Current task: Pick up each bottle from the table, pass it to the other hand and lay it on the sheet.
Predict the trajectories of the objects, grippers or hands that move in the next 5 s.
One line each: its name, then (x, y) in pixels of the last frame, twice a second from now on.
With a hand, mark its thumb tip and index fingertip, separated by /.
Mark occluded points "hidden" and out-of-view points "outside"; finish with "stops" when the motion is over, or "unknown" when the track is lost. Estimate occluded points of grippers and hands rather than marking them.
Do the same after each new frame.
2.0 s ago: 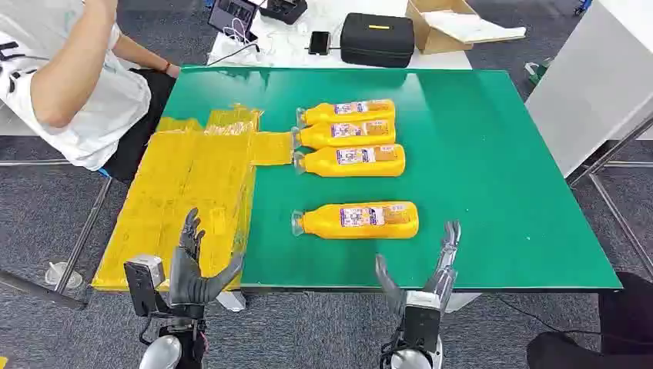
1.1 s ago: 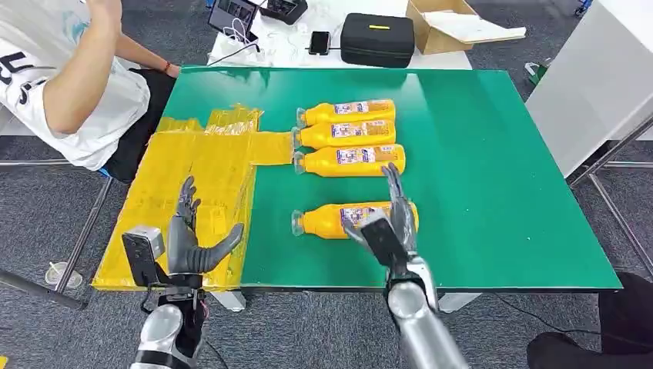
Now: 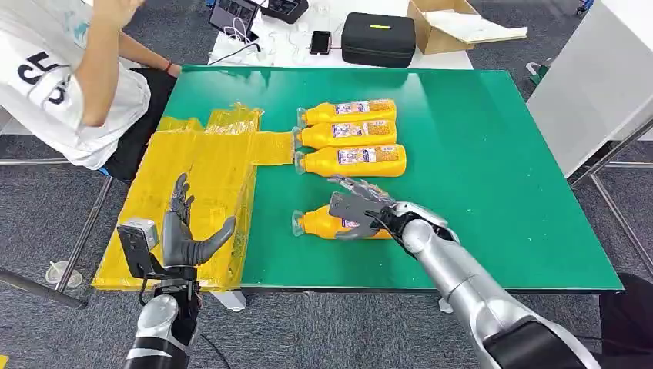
orange detergent bottle: (357, 222) (357, 223) (357, 223) (357, 223) (353, 219) (348, 217) (348, 193) (370, 180) (319, 202) (268, 220) (255, 235)
left robot hand: (233, 217)/(185, 174) (231, 220)/(184, 178) (231, 222)/(184, 180) (231, 224)/(185, 182) (232, 225)/(186, 182) (233, 226)/(187, 184) (233, 230)/(189, 188) (240, 232)/(206, 185) (259, 241)/(238, 178) (272, 252)/(263, 182) (268, 253)/(261, 186)
right robot hand: (337, 235)/(330, 178) (376, 246)/(367, 191) (392, 249)/(383, 197) (393, 249)/(385, 198) (387, 246)/(380, 200) (381, 246)/(374, 203) (372, 234)/(382, 190) (375, 229)/(410, 185) (330, 251)/(360, 203) (293, 268)/(314, 215) (279, 280)/(295, 226)
human hand (person's right) on the left: (139, 2)/(143, 0) outside outside (124, 43)/(131, 49) (126, 43)/(133, 50) (131, 50)/(141, 61) (138, 63)/(150, 77) (141, 67)/(152, 80) (142, 67)/(154, 80) (141, 69)/(153, 83) (141, 71)/(153, 87)

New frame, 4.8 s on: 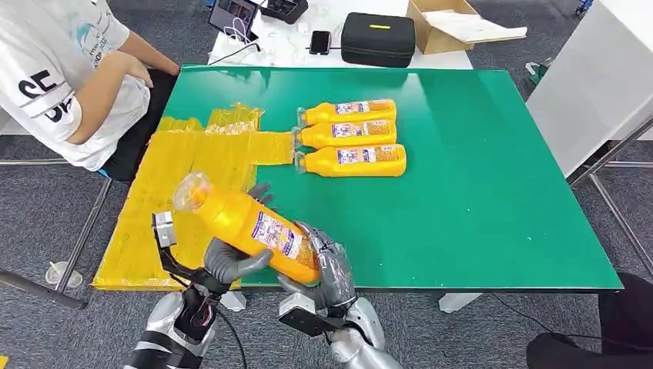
orange detergent bottle: (255, 229) (255, 243) (251, 247) (251, 242) (186, 182) (146, 158) (159, 140) (175, 175) (180, 196) (181, 209) (182, 214)
left robot hand: (271, 253)/(264, 184) (262, 253)/(257, 189) (260, 257)/(250, 208) (257, 244)/(250, 203) (188, 166)/(177, 147) (165, 152)/(138, 138) (184, 153)/(188, 116) (199, 191)/(207, 160) (201, 209)/(209, 181) (203, 222)/(212, 193) (214, 231)/(216, 190)
right robot hand: (280, 276)/(296, 222) (279, 285)/(293, 232) (276, 288)/(289, 234) (272, 289)/(293, 223) (296, 250)/(319, 194) (321, 243)/(337, 188) (353, 225)/(396, 156) (318, 220)/(385, 158) (307, 224)/(366, 160) (298, 227)/(353, 162) (294, 229)/(346, 164)
human hand (person's right) on the left: (141, 71)/(153, 87) (142, 71)/(154, 87) (144, 73)/(156, 89) (144, 73)/(156, 90) (144, 77)/(156, 93) (142, 81)/(153, 96) (140, 83)/(150, 98) (141, 83)/(151, 98) (141, 83)/(151, 99) (140, 84)/(150, 99) (232, 127)/(250, 129)
second person's hand: outside outside outside outside outside outside (651, 326)/(648, 339) (648, 306)/(633, 311) (649, 313)/(633, 318) (651, 316)/(640, 320) (651, 316)/(646, 323)

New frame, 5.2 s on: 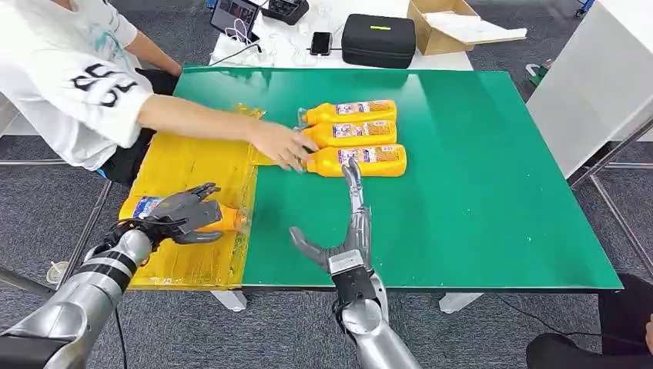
orange detergent bottle: (184, 216) (184, 216) (184, 216) (199, 124) (198, 110) stops
orange detergent bottle: (351, 161) (360, 191) (370, 223) stops
left robot hand: (221, 234)/(217, 188) (179, 202)/(145, 167) (133, 168)/(67, 146) (171, 207)/(106, 175) (186, 213)/(129, 176) (190, 215)/(135, 179) (194, 218)/(142, 181) (196, 219)/(145, 183) (200, 220)/(151, 185) (208, 222)/(160, 187) (211, 222)/(164, 189)
right robot hand: (293, 229)/(345, 165) (298, 236)/(344, 174) (305, 243)/(343, 184) (337, 236)/(367, 179) (342, 240)/(354, 182) (361, 238)/(363, 182) (381, 237)/(372, 182) (395, 241)/(380, 187) (401, 244)/(385, 192) (397, 246)/(382, 197) (390, 245)/(377, 199)
human hand (person's right) on the left: (294, 155)/(317, 149) (271, 143)/(292, 147) (243, 124)/(262, 138) (168, 114)/(182, 137) (189, 97)/(219, 99) (240, 118)/(266, 110) (292, 139)/(313, 122) (302, 143)/(322, 125) stops

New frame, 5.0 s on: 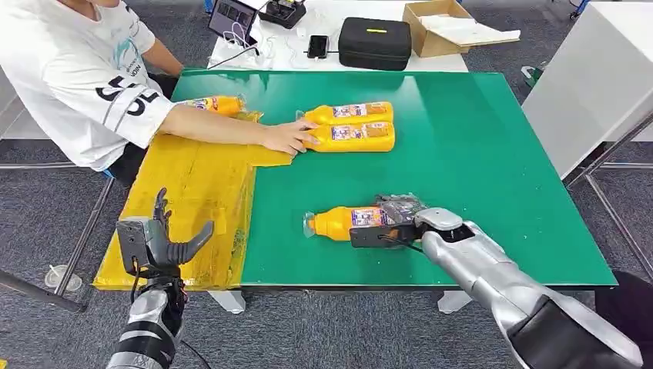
orange detergent bottle: (368, 222) (370, 183) (371, 184) (329, 212) (297, 219) (278, 225) (259, 231) (253, 232) (250, 227) (174, 178) (124, 142)
orange detergent bottle: (345, 138) (352, 189) (360, 221) stops
left robot hand: (211, 222)/(164, 189) (218, 225)/(175, 189) (241, 231)/(213, 182) (267, 239)/(249, 176) (278, 244)/(258, 179) (278, 245)/(262, 182) (278, 245)/(266, 186) (274, 245)/(265, 198) (270, 237)/(263, 198) (198, 173)/(167, 153) (154, 139)/(114, 125)
right robot hand: (390, 245)/(377, 199) (376, 216)/(393, 169) (368, 219)/(399, 174) (330, 246)/(356, 201) (303, 254)/(324, 208) (289, 263)/(304, 214) (274, 271)/(284, 219) (268, 272)/(278, 219) (263, 270)/(282, 210) (306, 238)/(317, 179) (356, 242)/(382, 154)
human hand (person's right) on the left: (299, 145)/(318, 126) (303, 193)/(315, 180) (305, 217)/(319, 214) (265, 144)/(284, 158) (197, 52)/(213, 65) (158, 43)/(173, 52) (120, 33)/(132, 38) (111, 30)/(126, 36) (113, 33)/(129, 38) (114, 34)/(130, 39) (119, 38)/(136, 43)

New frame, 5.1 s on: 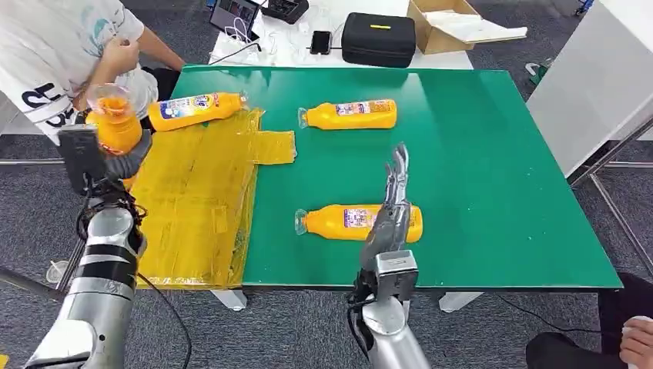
orange detergent bottle: (116, 136) (155, 173) (163, 200) (168, 211) (173, 219) (178, 219) (184, 189) (192, 152) (196, 129) stops
left robot hand: (148, 135)/(107, 120) (184, 189)/(189, 154) (192, 217)/(198, 188) (192, 224)/(194, 191) (202, 242)/(207, 195) (217, 237)/(209, 189) (198, 224)/(168, 182) (170, 208)/(117, 175) (154, 199)/(87, 171) (161, 200)/(95, 170) (173, 200)/(113, 168)
right robot hand: (365, 245)/(396, 150) (369, 243)/(398, 146) (362, 243)/(386, 148) (347, 243)/(362, 151) (342, 240)/(353, 152) (340, 240)/(350, 154) (346, 232)/(355, 159) (353, 222)/(364, 163) (358, 218)/(370, 167) (357, 229)/(363, 176) (356, 243)/(351, 191)
human hand (person's right) on the left: (120, 39)/(137, 44) (139, 56)/(155, 63) (163, 115)/(185, 99) (153, 112)/(166, 94) (114, 163)/(129, 158) (126, 206)/(140, 194) (135, 190)/(148, 174) (144, 158)/(154, 140) (200, 128)/(213, 110) (291, 115)/(311, 100) (312, 121)/(331, 108)
second person's hand: (643, 318)/(624, 323) (637, 320)/(619, 325) (646, 319)/(631, 324) (651, 321)/(640, 325) (651, 323)/(641, 327) outside outside outside outside outside outside

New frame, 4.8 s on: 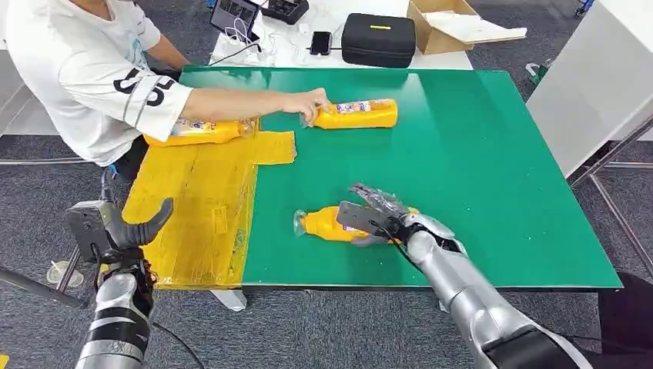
orange detergent bottle: (359, 224) (360, 225) (362, 225) (362, 222) (362, 195) (367, 183) (345, 198) (298, 210) (265, 221) (255, 229) (253, 231)
orange detergent bottle: (350, 114) (350, 115) (350, 115) (349, 116) (357, 157) (364, 208) (367, 224) stops
left robot hand: (169, 200)/(108, 168) (178, 200)/(120, 167) (186, 201)/(131, 167) (191, 204)/(138, 171) (199, 215)/(154, 182) (228, 230)/(209, 178) (254, 246)/(252, 175) (271, 249)/(266, 179) (276, 245)/(272, 181) (272, 244)/(272, 190) (267, 245)/(268, 203)
right robot hand: (353, 242)/(350, 189) (361, 244)/(353, 194) (369, 247)/(357, 200) (373, 247)/(361, 202) (366, 225)/(373, 177) (362, 214)/(388, 165) (339, 229)/(367, 179) (298, 244)/(318, 190) (273, 258)/(286, 201) (265, 266)/(277, 209) (262, 268)/(273, 210)
human hand (person's right) on the left: (312, 120)/(331, 107) (313, 121)/(331, 108) (313, 122)/(331, 109) (312, 123)/(331, 110) (315, 164)/(331, 151) (318, 217)/(333, 201) (283, 160)/(297, 160) (174, 68)/(189, 80) (107, 37)/(123, 47) (103, 35)/(118, 45) (107, 38)/(123, 46)

